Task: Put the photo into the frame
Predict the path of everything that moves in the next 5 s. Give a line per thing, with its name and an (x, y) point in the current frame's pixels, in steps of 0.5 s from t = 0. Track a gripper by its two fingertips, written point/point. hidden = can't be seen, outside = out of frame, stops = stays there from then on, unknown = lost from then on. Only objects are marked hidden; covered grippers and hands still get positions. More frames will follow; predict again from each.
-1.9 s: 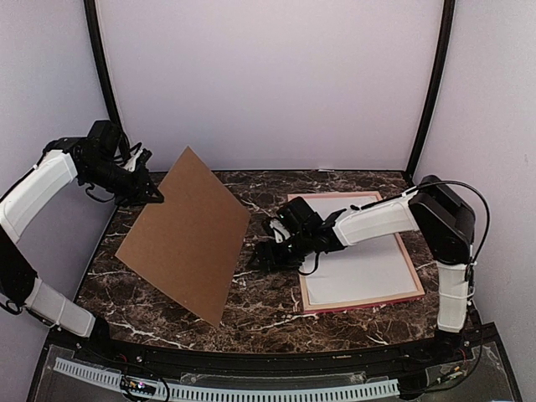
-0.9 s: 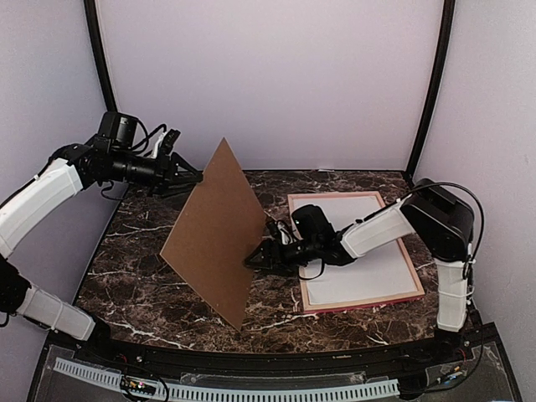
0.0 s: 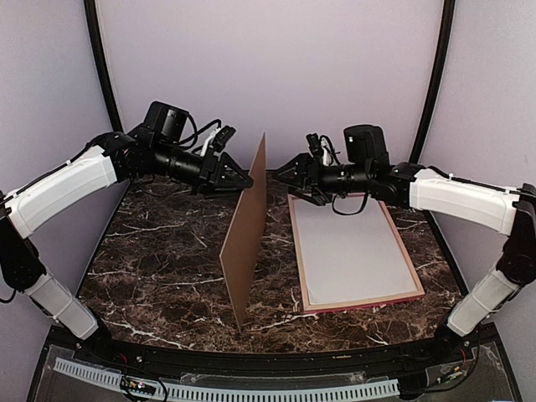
brown backing board: (249, 229) (272, 234) (268, 249) (299, 240) (340, 223) (376, 207) (379, 199) (381, 193) (380, 196) (370, 207) (341, 222)
wooden picture frame: (349, 249) (349, 249) (349, 249) (349, 249) (349, 249) (349, 249) (349, 249) (349, 249) (337, 251) (300, 258) (290, 259)
white photo sheet: (349, 248) (349, 248) (349, 248) (349, 248) (349, 248) (349, 248) (349, 248) (349, 248) (337, 250) (300, 257) (290, 258)
robot's left gripper: (243, 191)/(252, 184) (249, 192)/(257, 185) (248, 192)/(257, 186) (235, 213)/(249, 210) (227, 222)/(251, 222) (264, 240)/(289, 243) (288, 248)/(309, 250) (288, 250)/(302, 252) (278, 249)/(286, 250) (238, 252)/(243, 252) (226, 261)/(233, 260)
robot's right gripper: (273, 177)/(289, 192) (270, 176)/(285, 191) (284, 203)/(290, 206) (297, 220)/(297, 221) (366, 197)/(367, 198) (418, 180)/(418, 180) (425, 173)/(425, 173) (425, 168)/(425, 168) (425, 171)/(425, 171) (413, 179)/(413, 179) (382, 191)/(382, 191)

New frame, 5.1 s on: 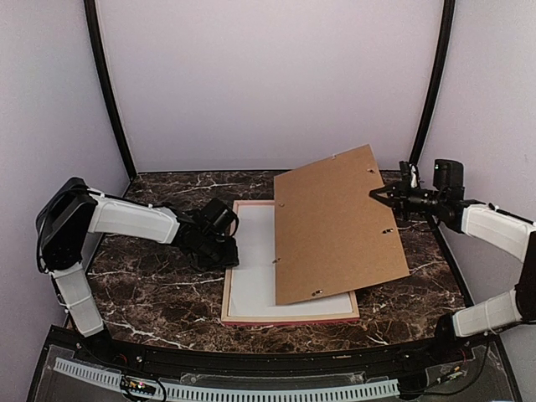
brown backing board: (332, 226) (311, 238) (298, 245) (289, 249) (287, 249) stops
robot's left gripper: (225, 264)/(237, 262) (220, 228)/(240, 224) (215, 225)/(236, 223) (214, 224)/(235, 223) (213, 224)/(234, 223) (212, 225)/(234, 224) (212, 226)/(233, 225) (212, 226)/(233, 225) (211, 227)/(233, 226) (211, 230)/(233, 230) (212, 235)/(233, 235)
robot's right gripper: (371, 194)/(371, 194) (343, 206)/(343, 206) (330, 211)/(330, 211) (324, 219)/(324, 220) (323, 220)/(323, 221) (323, 221)/(323, 222) (324, 222)/(324, 222) (326, 223)/(326, 223) (323, 224)/(323, 224) stops

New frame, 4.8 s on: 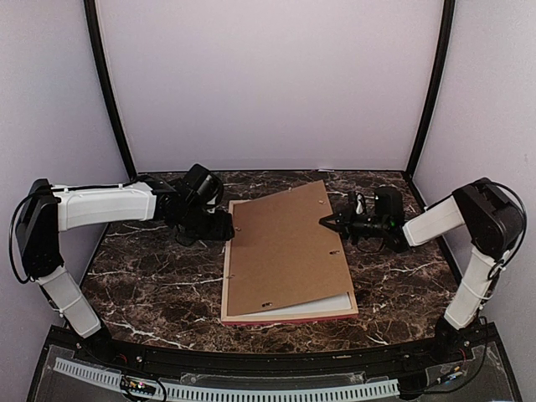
brown backing board: (285, 250) (285, 252) (285, 253) (285, 253) (286, 254) (287, 258) (286, 261) stops
robot's left gripper: (211, 234)/(233, 234) (214, 241)/(234, 241) (231, 261)/(251, 263) (233, 271)/(253, 275) (233, 275)/(253, 278) (234, 278)/(255, 280) (232, 284)/(252, 286) (231, 290)/(251, 289) (229, 279)/(249, 277) (216, 251)/(235, 247) (226, 246)/(245, 242)
robot's right gripper: (320, 222)/(321, 223) (319, 223)/(323, 229) (318, 226)/(324, 233) (318, 225)/(324, 233) (318, 227)/(324, 235) (319, 230)/(324, 238) (318, 232)/(323, 239) (321, 230)/(323, 234) (319, 231)/(323, 236) (315, 234)/(322, 240) (306, 232)/(320, 240)

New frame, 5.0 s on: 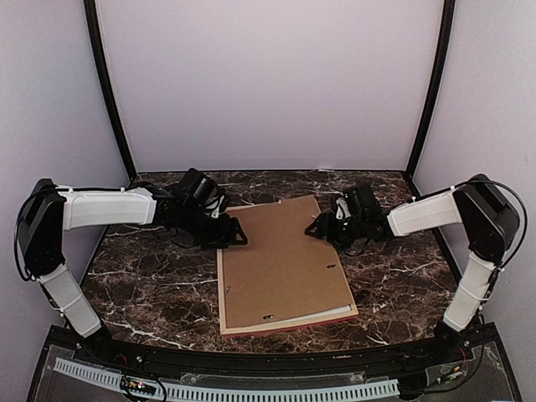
brown backing board: (282, 260) (282, 262) (285, 262) (287, 262) (287, 262) (287, 262) (287, 262) (282, 263) (277, 265) stops
robot's left gripper: (228, 246)/(246, 242) (255, 261)/(272, 259) (251, 262)/(269, 260) (248, 263)/(266, 262) (246, 263)/(264, 263) (241, 243)/(260, 243) (227, 233)/(246, 233) (218, 213)/(238, 213) (217, 207)/(238, 208) (217, 210)/(237, 213) (215, 212)/(235, 216)
robot's right gripper: (306, 232)/(320, 240) (309, 236)/(327, 243) (314, 237)/(333, 242) (316, 237)/(336, 242) (322, 239)/(341, 242) (328, 247)/(341, 247) (335, 248)/(340, 248) (326, 237)/(329, 236) (311, 229)/(313, 228) stops

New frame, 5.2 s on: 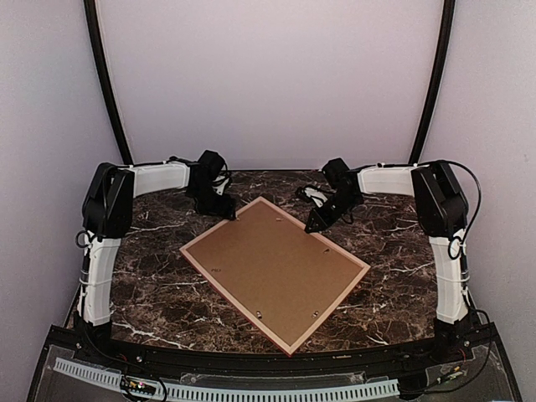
robot's left gripper: (214, 215)/(234, 219) (214, 215)/(234, 219) (215, 213)/(235, 216) (221, 211)/(240, 215) (213, 214)/(233, 216) (204, 233)/(227, 233) (206, 247)/(229, 245) (210, 246)/(234, 244) (209, 241)/(228, 239) (210, 239)/(223, 237) (211, 240)/(220, 238)
robot's right gripper: (307, 231)/(309, 230) (307, 231)/(309, 230) (307, 231)/(309, 230) (307, 231)/(309, 230) (308, 231)/(310, 230) (315, 232)/(318, 231) (327, 241)/(330, 242) stops

